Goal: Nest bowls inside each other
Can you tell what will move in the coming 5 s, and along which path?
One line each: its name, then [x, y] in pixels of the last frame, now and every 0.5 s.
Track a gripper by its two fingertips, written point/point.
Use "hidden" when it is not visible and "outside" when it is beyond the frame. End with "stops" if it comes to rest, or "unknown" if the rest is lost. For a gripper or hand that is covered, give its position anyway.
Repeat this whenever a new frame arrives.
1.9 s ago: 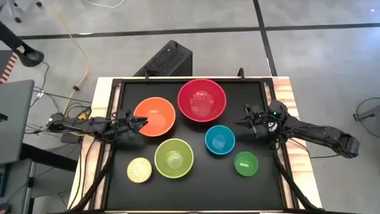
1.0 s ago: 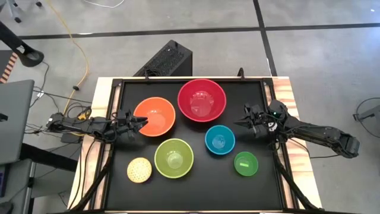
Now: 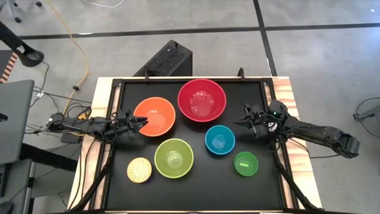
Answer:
orange bowl: [154, 117] [154, 117] [155, 115] [157, 115] [157, 115] [157, 115] [160, 108] [165, 92] [171, 76] [178, 70] [187, 80]
left gripper: [148, 118]/[148, 122] [147, 115]/[147, 118] [148, 117]/[148, 119] [132, 96]/[135, 99] [137, 98]/[140, 103] [138, 101]/[142, 107] [135, 100]/[139, 107] [130, 94]/[133, 100] [124, 87]/[127, 93] [125, 85]/[127, 91] [133, 91]/[137, 96]
right gripper: [233, 122]/[233, 124] [233, 122]/[233, 124] [233, 119]/[233, 120] [228, 102]/[228, 103] [190, 114]/[193, 120] [170, 123]/[174, 129] [167, 121]/[170, 126] [168, 107]/[171, 111] [170, 93]/[171, 96] [174, 88]/[175, 91] [184, 97]/[185, 100]

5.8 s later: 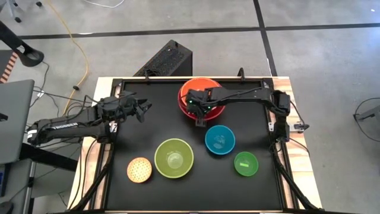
lime green bowl: [174, 158] [174, 158] [174, 158] [174, 158] [174, 158] [174, 158] [174, 160] [177, 155] [182, 133] [192, 112] [198, 99]
left gripper: [147, 99]/[152, 105] [148, 100]/[152, 105] [148, 101]/[152, 106] [149, 102]/[153, 107] [150, 106]/[154, 112] [151, 109]/[154, 116] [150, 108]/[154, 114] stops
right gripper: [199, 111]/[199, 114] [197, 111]/[198, 115] [196, 112]/[197, 117] [191, 116]/[193, 123] [176, 134]/[178, 141] [172, 138]/[173, 145] [174, 141]/[175, 145] [179, 135]/[179, 138] [185, 111]/[185, 114] [198, 95]/[197, 98] [207, 85]/[205, 88]

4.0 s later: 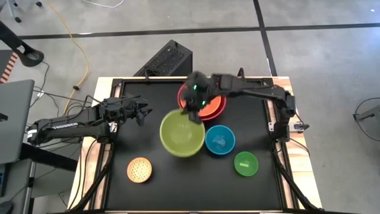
lime green bowl: [182, 133] [192, 112] [198, 99] [199, 100] stops
right gripper: [185, 111]/[185, 114] [198, 95]/[197, 98] [207, 85]/[205, 88] [208, 86]/[206, 89] [210, 87]/[207, 91] [214, 86]/[208, 91] [217, 93]/[212, 98] [220, 107]/[215, 112] [222, 120]/[219, 125] [224, 126]/[221, 132] [224, 129]/[222, 133]

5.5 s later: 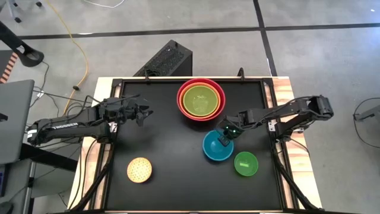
blue bowl: [218, 145] [213, 135] [201, 99] [200, 97] [200, 97] [200, 99] [201, 100] stops
right gripper: [224, 132]/[223, 134] [221, 121]/[219, 123] [213, 89]/[211, 91] [210, 87]/[209, 89] [210, 87]/[208, 90] [209, 89]/[207, 91] [209, 89]/[207, 91] [209, 89]/[208, 91] [209, 89]/[207, 91] [208, 89]/[206, 91] [206, 89]/[203, 93]

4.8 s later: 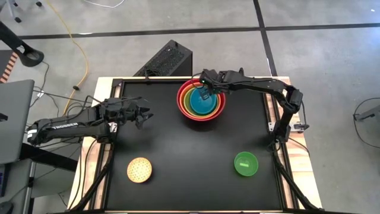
small perforated peach bowl: [140, 170] [140, 170] [140, 170] [140, 170] [140, 170] [140, 169] [147, 168] [171, 156] [183, 155] stops
left gripper: [150, 109]/[153, 115] [150, 110]/[153, 115] [150, 117]/[153, 123] [151, 135]/[150, 143] [150, 146]/[146, 151] [149, 157]/[143, 160] [151, 156]/[148, 158] [172, 145]/[169, 146] [185, 144]/[182, 146] [187, 142]/[183, 146] [180, 139]/[175, 144]
right gripper: [207, 89]/[205, 92] [206, 91]/[201, 95] [203, 100]/[197, 105] [185, 127]/[182, 134] [186, 136]/[183, 142] [187, 146]/[184, 151] [199, 144]/[195, 149] [208, 139]/[205, 143] stops

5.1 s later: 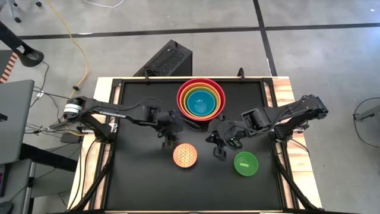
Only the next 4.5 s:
small perforated peach bowl: [185, 155] [185, 155] [185, 155] [185, 153] [187, 141] [188, 128] [194, 108] [200, 100] stops
left gripper: [179, 139]/[173, 143] [171, 136]/[168, 141] [163, 133]/[162, 140] [158, 131]/[159, 138] stops
right gripper: [208, 137]/[205, 141] [202, 140]/[198, 144] [196, 143]/[191, 147] [191, 143]/[188, 147] [193, 130]/[190, 133] [194, 118]/[192, 120] [201, 99]/[199, 101] [206, 91]/[204, 94] [204, 93]/[202, 96] [204, 92]/[201, 95]

